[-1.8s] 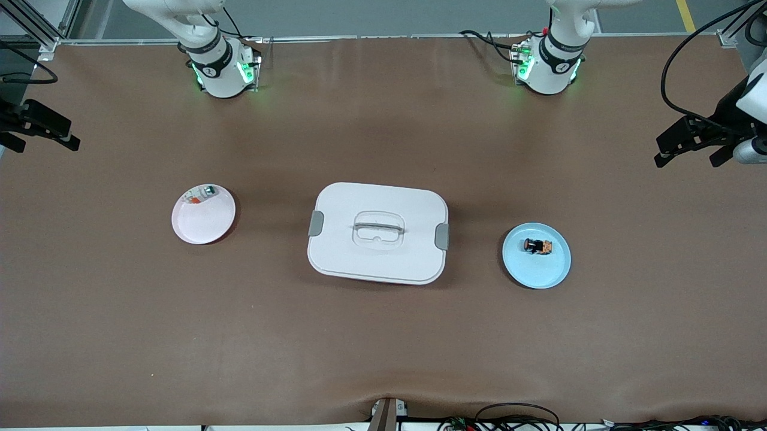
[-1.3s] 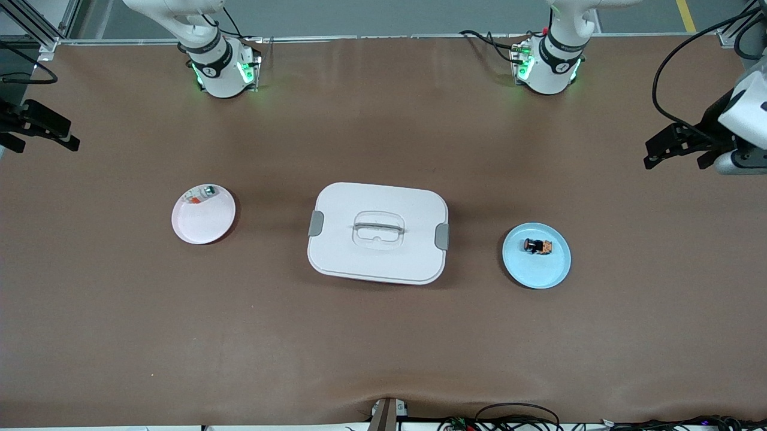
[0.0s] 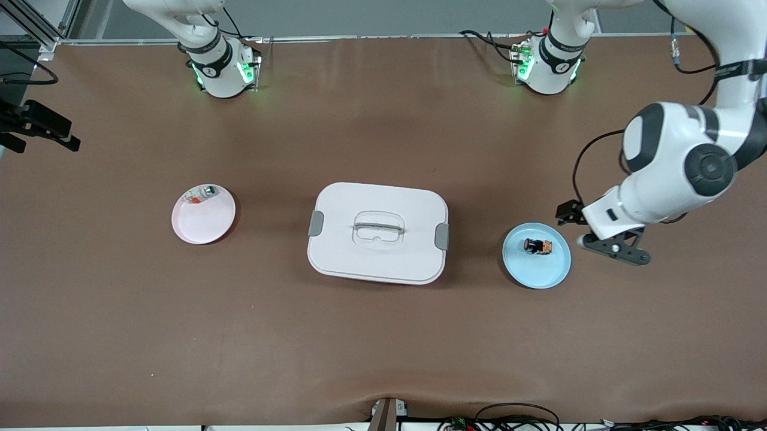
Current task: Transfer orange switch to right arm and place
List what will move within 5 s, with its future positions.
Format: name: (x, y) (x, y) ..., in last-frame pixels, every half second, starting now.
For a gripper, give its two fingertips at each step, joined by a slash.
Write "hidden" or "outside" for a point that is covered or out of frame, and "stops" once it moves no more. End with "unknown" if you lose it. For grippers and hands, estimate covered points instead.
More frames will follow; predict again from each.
robot's left gripper: (562, 222)/(599, 234) (542, 236)/(575, 247) (529, 245)/(561, 249) (525, 238)/(557, 242) (528, 241)/(559, 247) (526, 243)/(557, 249) (522, 246)/(553, 252) (522, 247)/(549, 252) (524, 248)/(547, 252) (530, 250)/(554, 251) (538, 236)/(562, 230)

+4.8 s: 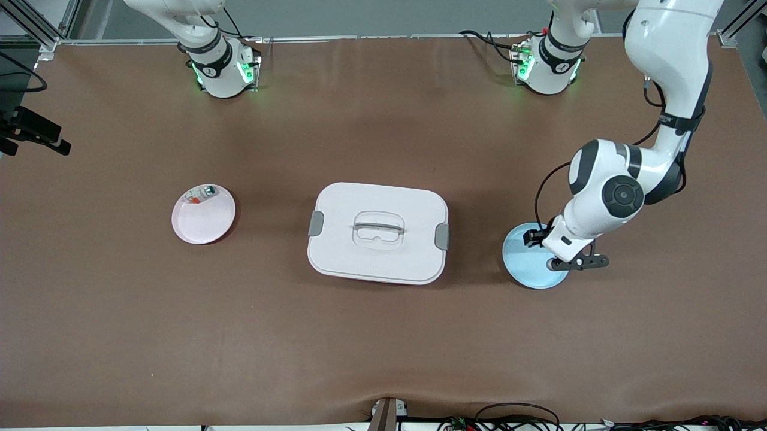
black and orange switch: (537, 239) (545, 226) (537, 214) (518, 201) (463, 189) (399, 182) (357, 168) (349, 163) stops
robot's left gripper: (530, 244)/(555, 242) (539, 227)/(564, 217) (533, 223)/(552, 206) (519, 222)/(528, 196) (455, 216)/(457, 186) (399, 216)/(397, 186) (355, 195)/(355, 165) (348, 190)/(349, 161) stops
robot's right gripper: (18, 151)/(67, 150) (28, 160)/(76, 155) (51, 174)/(95, 167) (58, 185)/(100, 180) (73, 190)/(107, 185) (133, 184)/(160, 179) (224, 172)/(249, 164) (284, 163)/(310, 151) (308, 163)/(336, 151) (316, 176)/(343, 168) (332, 173)/(360, 164)

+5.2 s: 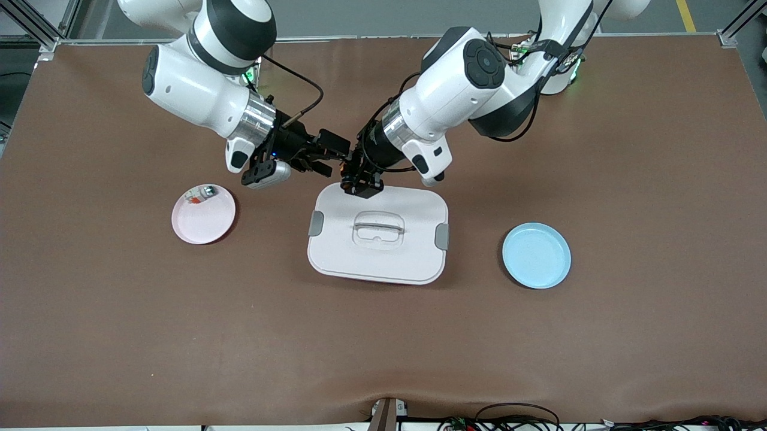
black and orange switch: (349, 163) (349, 163) (349, 163) (349, 163) (349, 164) (347, 173) (327, 183) (280, 192) (238, 200) (223, 200) (207, 200)
robot's left gripper: (348, 191)/(349, 162) (348, 191)/(349, 162) (348, 191)/(349, 162) (347, 190)/(349, 161) (349, 193)/(350, 160) (352, 197)/(353, 158) (383, 201)/(385, 164) (417, 203)/(422, 168) (455, 202)/(473, 177) (499, 209)/(527, 195) (542, 205)/(576, 199)
robot's right gripper: (332, 173)/(359, 164) (337, 171)/(362, 163) (343, 173)/(365, 166) (354, 173)/(365, 169) (354, 174)/(365, 171) (354, 176)/(365, 170) (327, 183)/(339, 174) (267, 200)/(276, 188) (227, 206)/(233, 193) (211, 204)/(217, 192) (200, 208)/(205, 197)

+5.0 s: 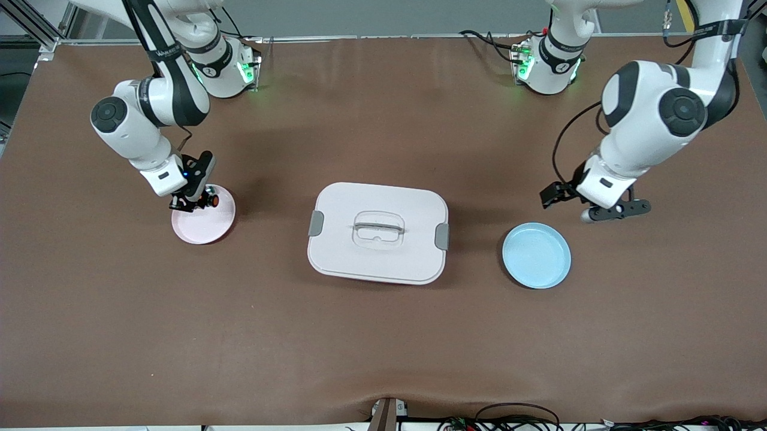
black and orange switch: (206, 200) (205, 206) (204, 212) (203, 216) stops
robot's left gripper: (545, 205)/(580, 200) (575, 211)/(613, 211) (602, 211)/(642, 210) (628, 201)/(672, 200) (644, 193)/(691, 191) (644, 188)/(693, 187) (648, 188)/(697, 186) (656, 179)/(706, 177) (655, 178)/(705, 176) (650, 178)/(700, 179) (648, 180)/(698, 180)
robot's right gripper: (199, 208)/(204, 197) (194, 215)/(199, 205) (198, 220)/(202, 210) (198, 225)/(202, 214) (198, 225)/(203, 215) (193, 232)/(205, 206) (199, 235)/(212, 209) (201, 231)/(216, 204) (182, 210)/(205, 186) (153, 178)/(183, 161) (113, 149)/(152, 142)

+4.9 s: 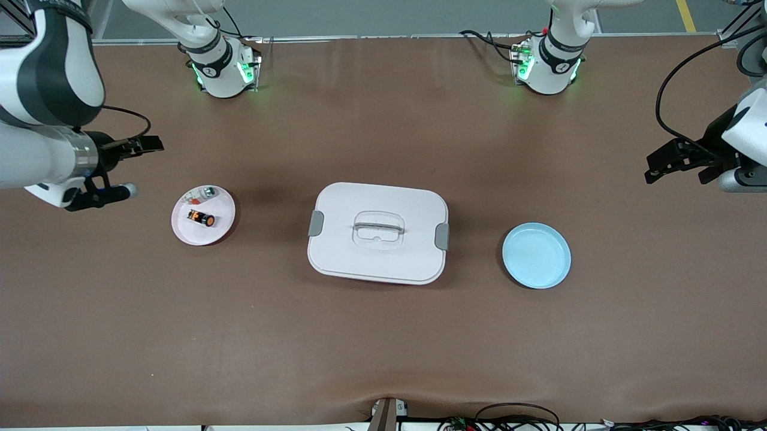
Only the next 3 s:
robot's right gripper: (121, 154)/(159, 145) (93, 139)/(135, 139) (78, 133)/(124, 133) (69, 140)/(117, 139) (56, 129)/(104, 129) (53, 113)/(101, 112) (54, 113)/(103, 112)

